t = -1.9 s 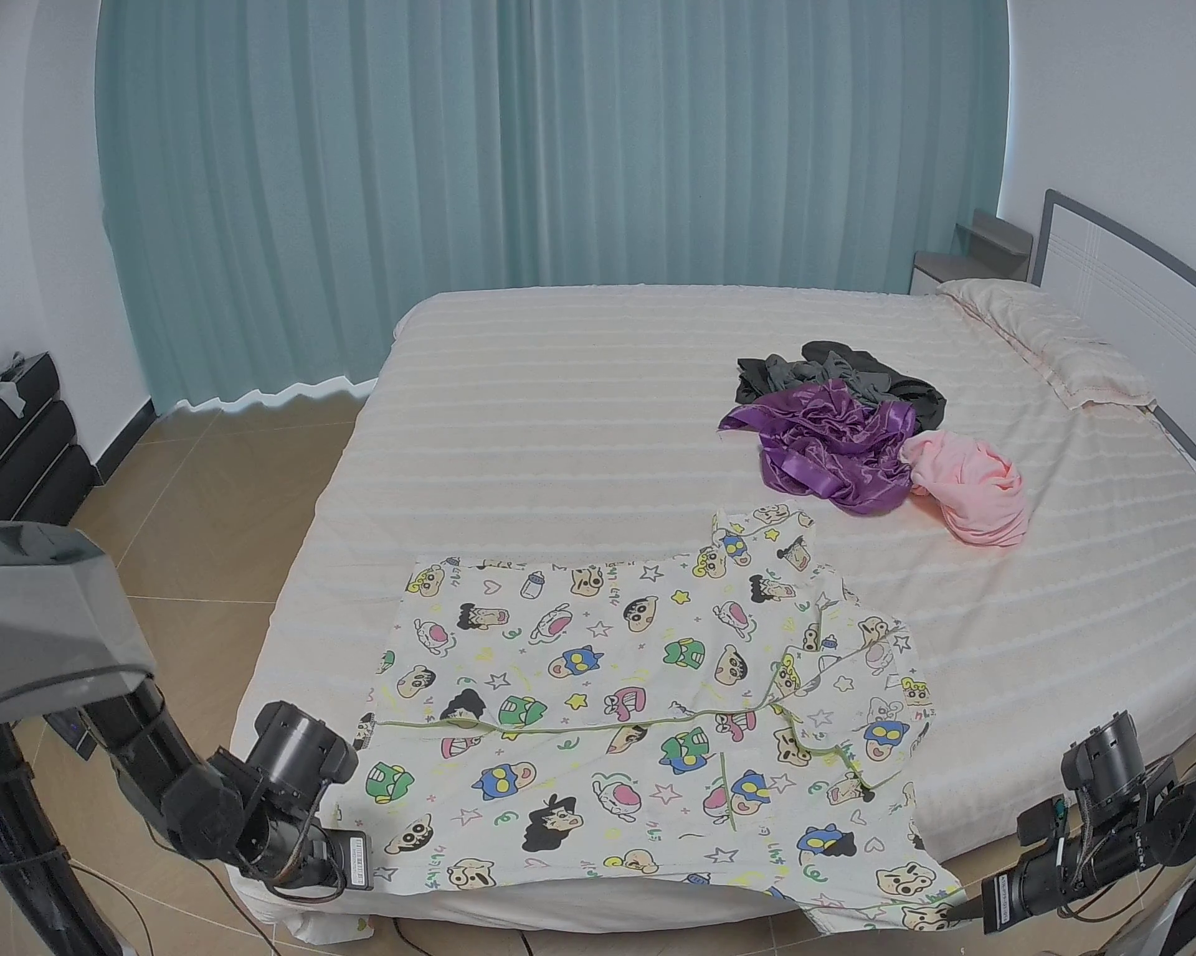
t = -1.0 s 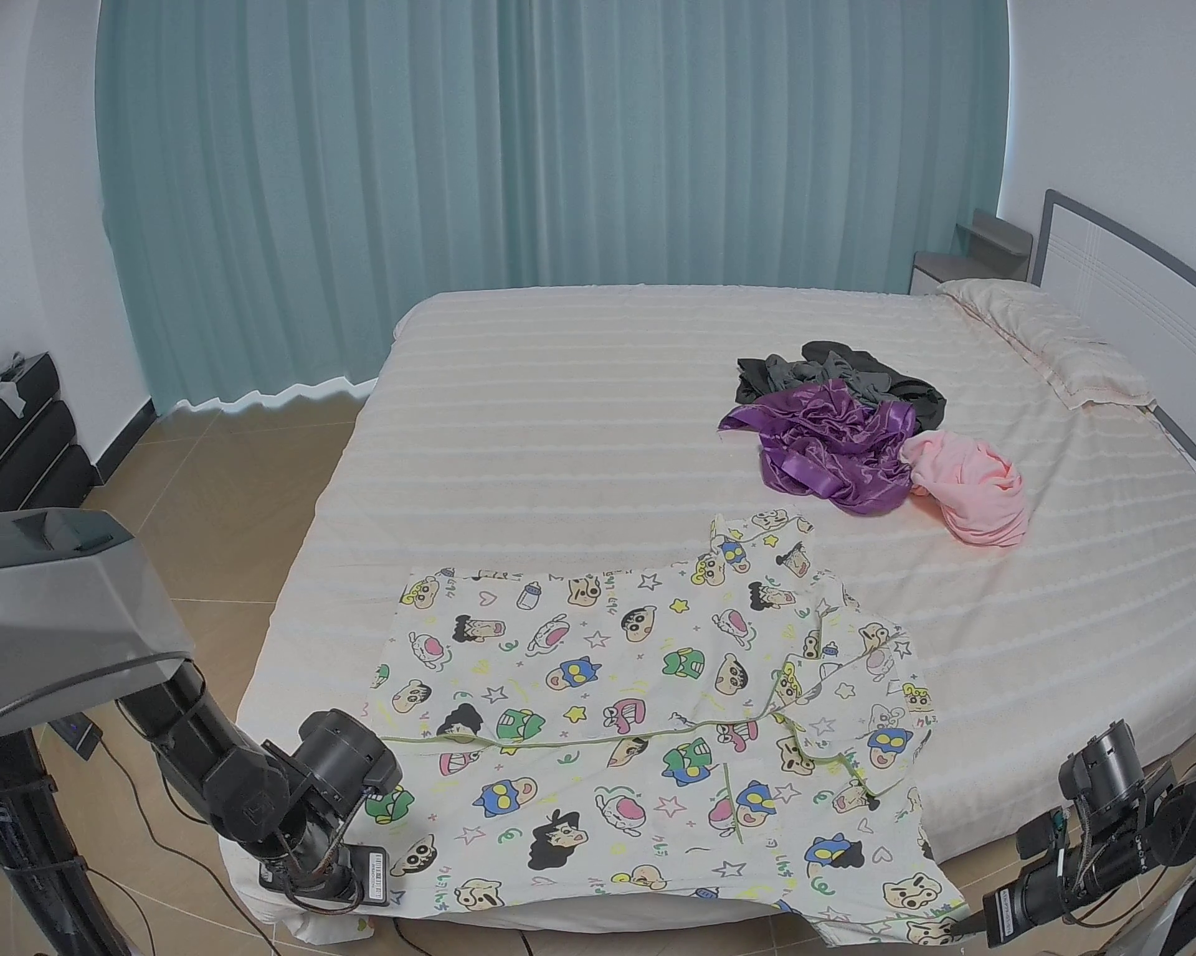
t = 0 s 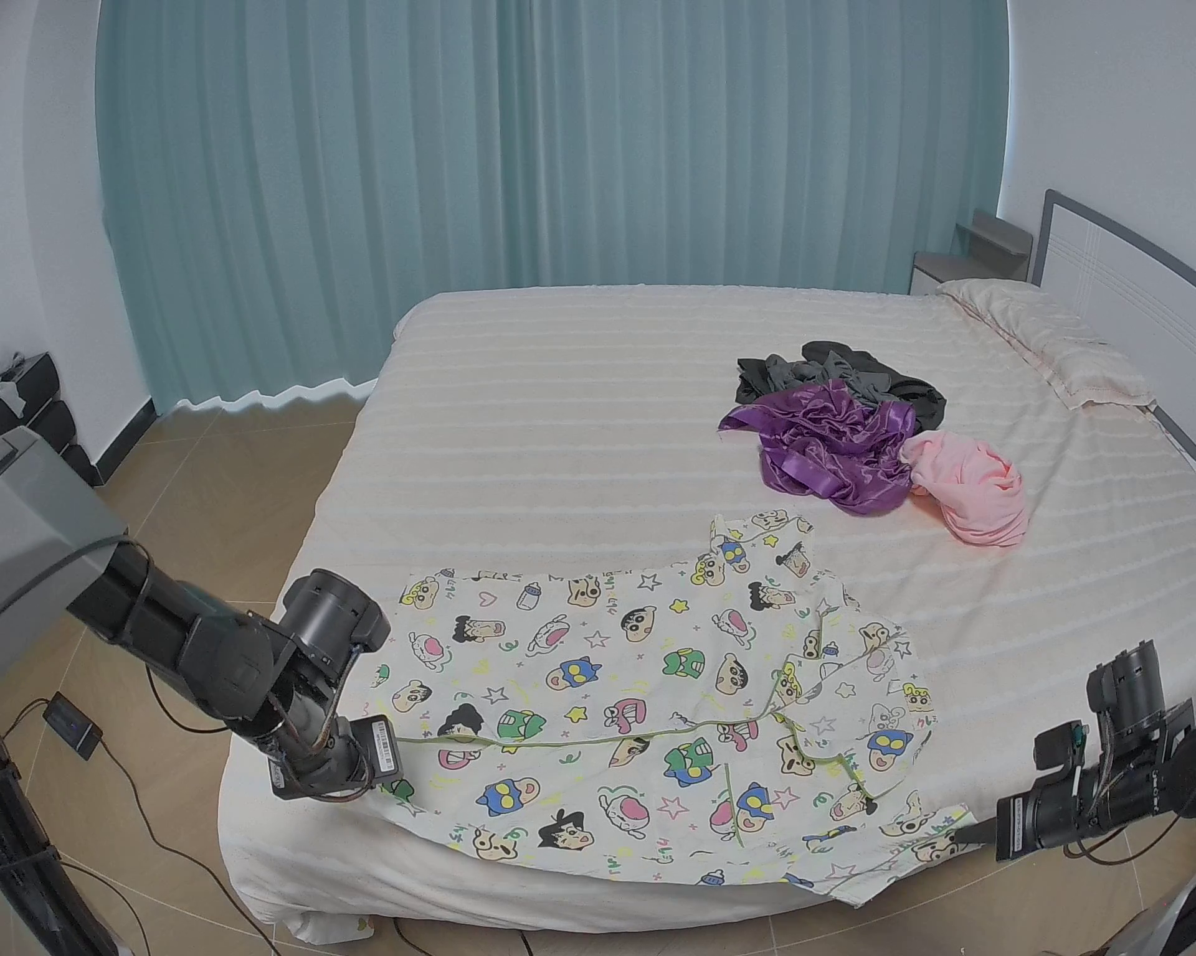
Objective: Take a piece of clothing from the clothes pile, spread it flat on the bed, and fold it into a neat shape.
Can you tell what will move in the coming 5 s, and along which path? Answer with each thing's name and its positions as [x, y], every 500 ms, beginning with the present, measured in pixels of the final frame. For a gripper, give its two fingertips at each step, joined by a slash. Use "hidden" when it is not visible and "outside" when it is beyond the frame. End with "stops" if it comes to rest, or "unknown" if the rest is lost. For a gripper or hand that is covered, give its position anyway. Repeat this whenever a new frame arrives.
white cartoon-print pajama shirt: [660, 715] [656, 702] [653, 688] stops
robot's left gripper: [363, 783]/[367, 782] [363, 741]/[367, 740] [376, 706]/[380, 705] [380, 692]/[384, 690] [386, 686]/[394, 680] [346, 720]/[413, 670] [339, 746]/[391, 675] [335, 758]/[384, 684] stops
robot's right gripper: [958, 828]/[961, 828] [947, 779]/[950, 779] [938, 721]/[940, 722] [916, 686]/[918, 687] [900, 677]/[907, 679] [878, 652]/[933, 695] [853, 629]/[899, 695] [828, 701]/[878, 756] [830, 690]/[877, 745] [865, 715]/[867, 717] [864, 710]/[866, 713]

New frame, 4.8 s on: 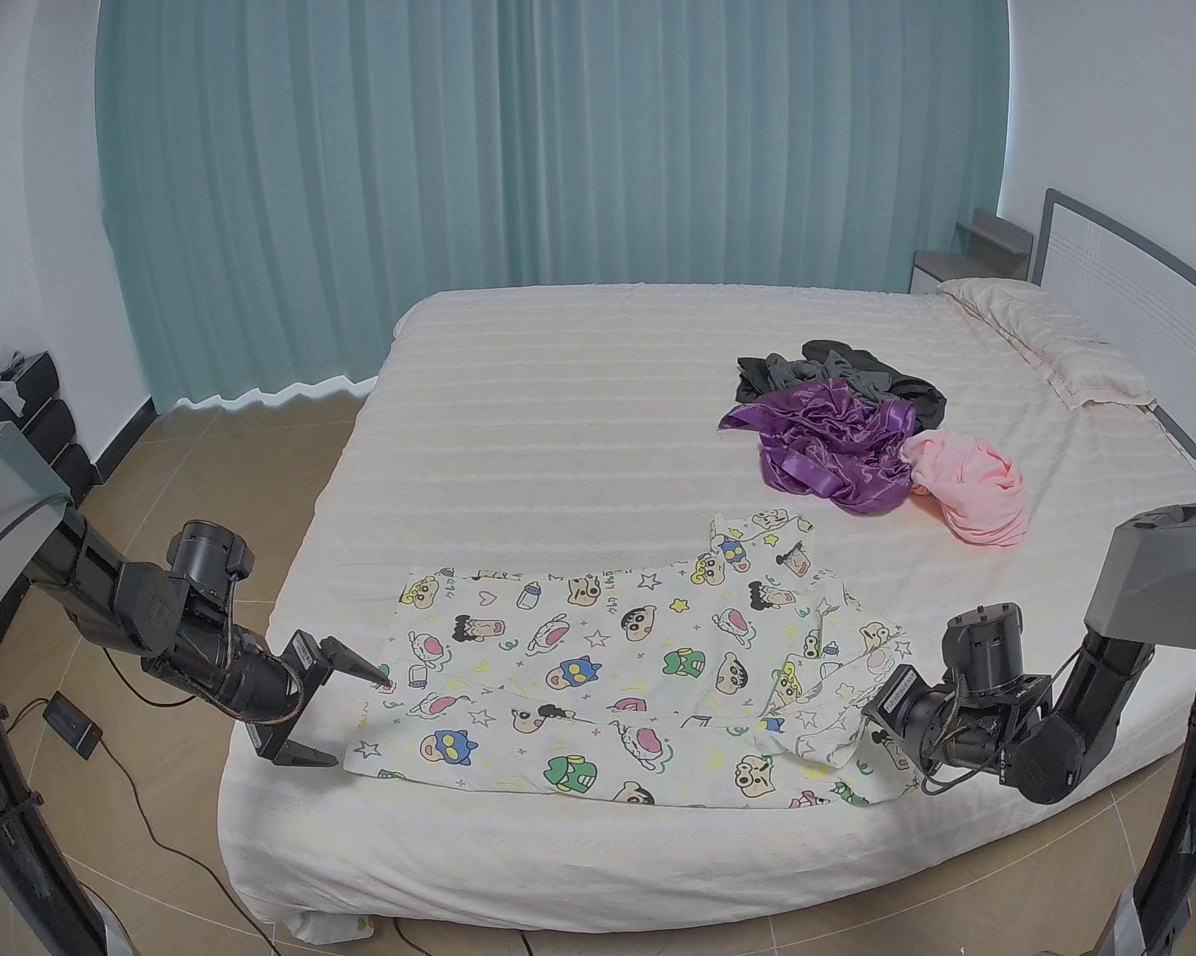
robot's right gripper: [867, 707]/[869, 709] [864, 728]/[866, 730] [834, 745]/[897, 783] [867, 713]/[929, 760] [856, 719]/[923, 748] [848, 728]/[916, 749] [882, 746]/[891, 748] [903, 774]/[905, 775] [857, 783]/[927, 795] [743, 718]/[820, 731] [665, 752]/[747, 758]

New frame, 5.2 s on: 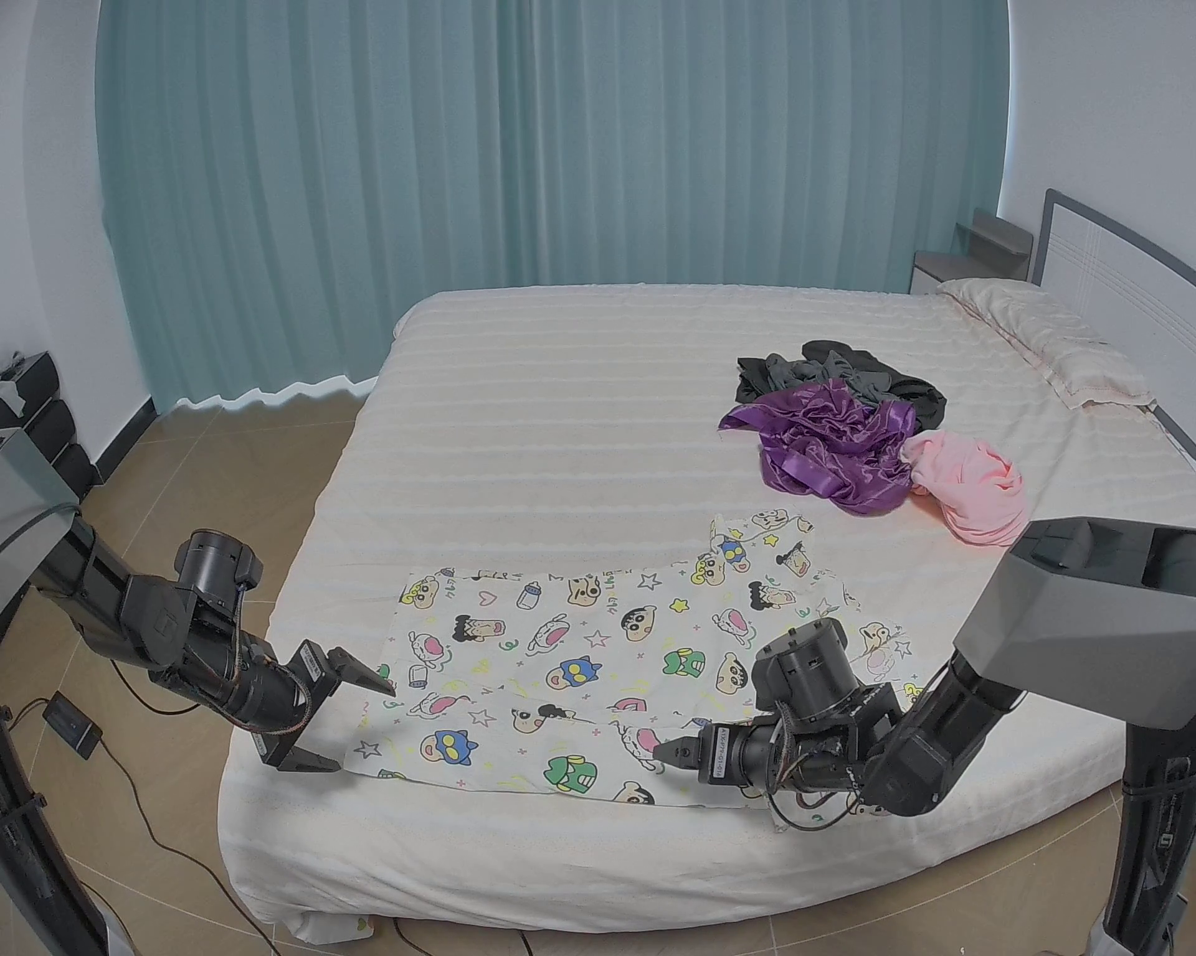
white cartoon-print pajama shirt: [652, 683] [652, 688] [652, 692] [653, 716] [655, 757] [656, 772] [657, 798] stops
robot's left gripper: [338, 766]/[390, 697] [338, 766]/[390, 696] [338, 765]/[390, 695] [338, 762]/[389, 691] [338, 764]/[389, 694] [337, 763]/[388, 691] [336, 760]/[387, 689] [334, 683]/[390, 628] [369, 662]/[422, 634] [372, 679]/[426, 662] [398, 694]/[450, 679]
robot's right gripper: [661, 743]/[743, 751] [658, 720]/[738, 730] [682, 723]/[760, 738] [789, 717]/[860, 739] [873, 705]/[934, 733] [874, 695]/[932, 727] [871, 696]/[930, 727] [859, 674]/[918, 705] [849, 674]/[910, 703] [837, 680]/[899, 709] [830, 683]/[891, 711]

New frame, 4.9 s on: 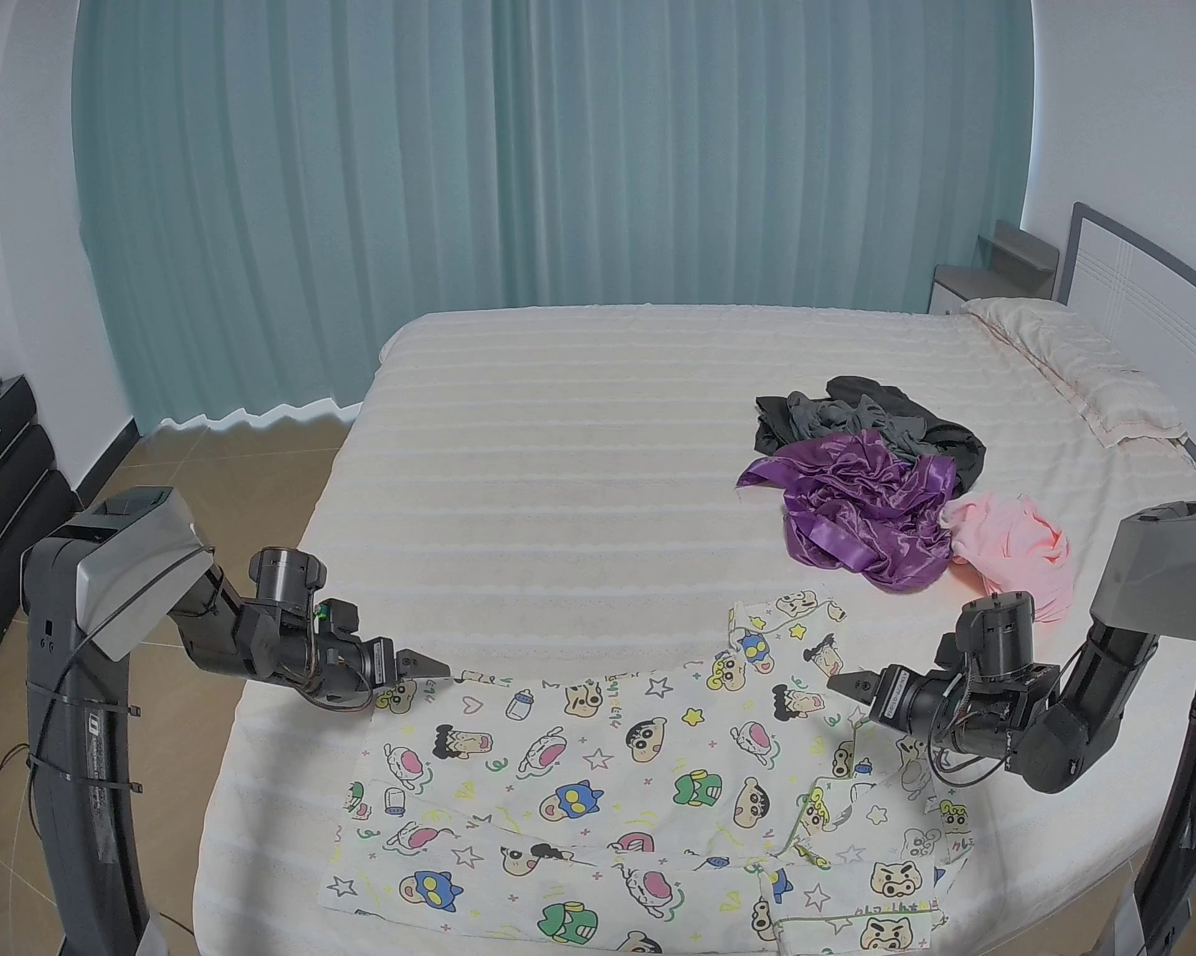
robot's left gripper: [396, 692]/[448, 677] [421, 689]/[426, 688] [420, 689]/[422, 688] [419, 689]/[422, 688] [419, 686]/[422, 686] [419, 687]/[422, 686] [419, 688]/[422, 688] [419, 687]/[421, 686] [405, 659]/[407, 658] [395, 663]/[398, 662] [380, 688]/[383, 687]
robot's right gripper: [832, 682]/[893, 710] [832, 656]/[893, 683] [814, 636]/[874, 656] [821, 656]/[844, 663] [855, 669]/[858, 670] [817, 635]/[864, 666] [795, 630]/[842, 660] [818, 635]/[820, 636] [829, 633]/[830, 634] [834, 633]/[836, 634] [848, 659]/[849, 660]

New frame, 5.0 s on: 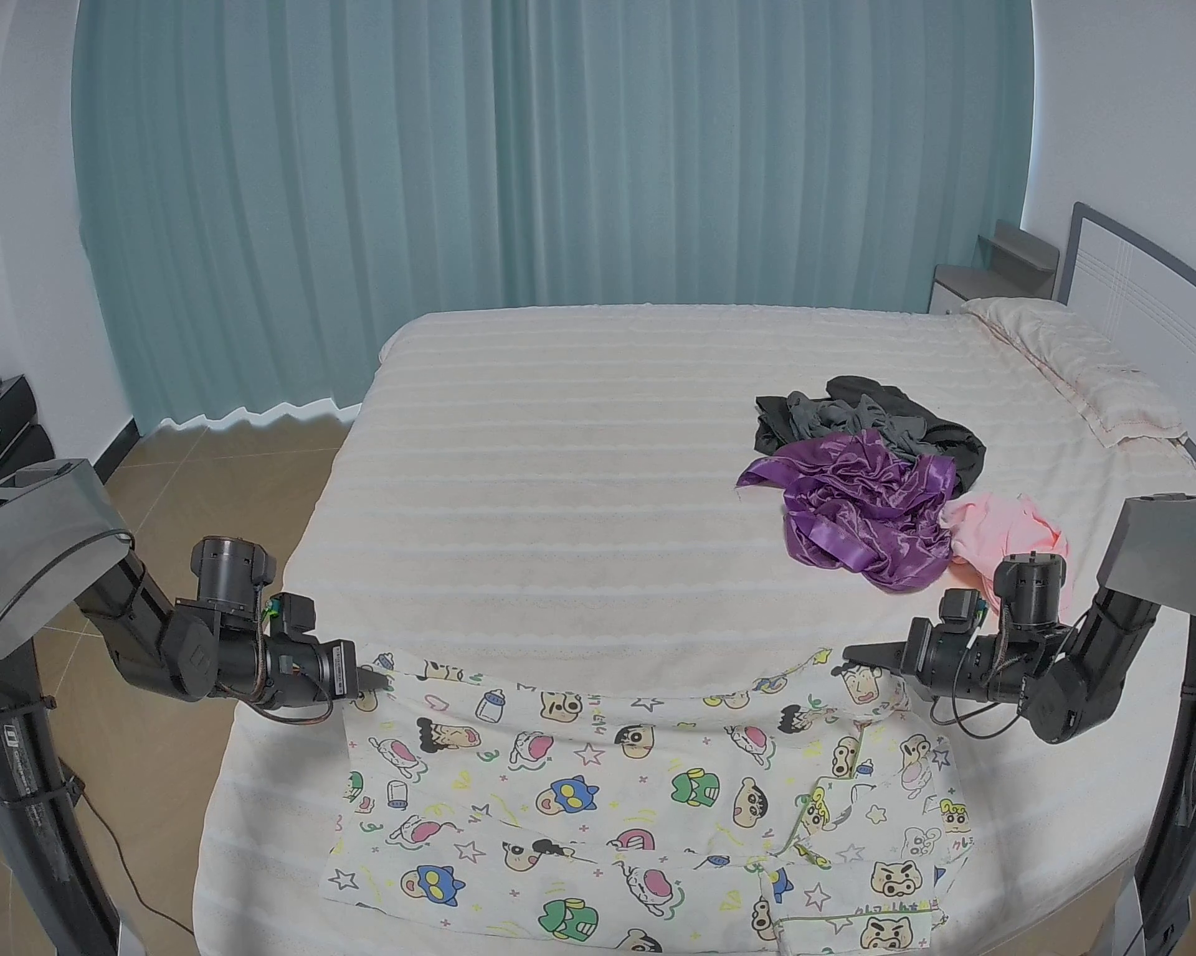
white cartoon-print pajama shirt: [647, 812] [652, 846] [658, 857] stops
robot's left gripper: [380, 688]/[383, 687] [358, 771]/[360, 772] [360, 825]/[363, 826] [346, 839]/[386, 853] [307, 825]/[355, 828] [295, 811]/[320, 761] [296, 801]/[318, 749] [295, 802]/[318, 750] [296, 807]/[322, 762] [297, 809]/[324, 765] [318, 797]/[371, 762]
robot's right gripper: [848, 659]/[849, 660] [865, 748]/[867, 749] [870, 821]/[872, 821] [857, 847]/[893, 831] [867, 816]/[909, 811] [861, 817]/[907, 812] [840, 827]/[886, 817] [884, 809]/[886, 809] [903, 816]/[905, 816] [890, 814]/[935, 811] [923, 767]/[971, 768]

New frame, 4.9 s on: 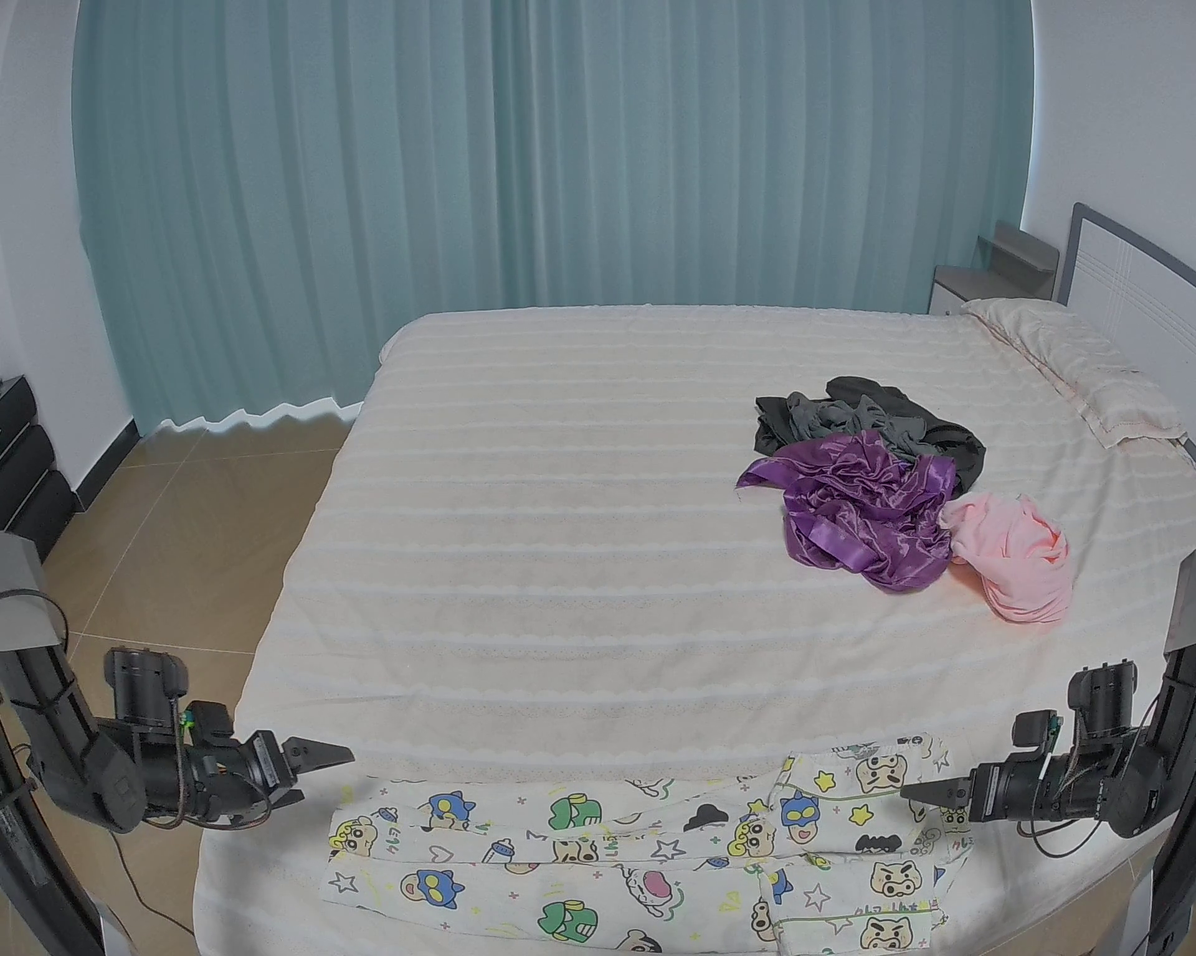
white cartoon-print pajama shirt: [658, 859] [658, 859] [658, 859] [657, 859] [655, 858] [654, 857] [653, 856] [648, 850] [638, 840] [635, 837] [642, 847]
robot's left gripper: [309, 797]/[358, 760] [334, 811]/[391, 780] [361, 810]/[365, 808] [351, 791]/[353, 790] [348, 771]/[351, 770] [347, 765]/[350, 763] [348, 759]/[350, 758] [350, 719]/[353, 718] [356, 668]/[358, 667] [354, 657]/[357, 657] [336, 725]/[339, 726]
robot's right gripper: [910, 784]/[958, 782] [931, 752]/[978, 753] [932, 750]/[979, 751] [934, 697]/[983, 703] [831, 735]/[904, 728] [798, 771]/[882, 758] [803, 798]/[888, 783] [799, 813]/[881, 803] stops

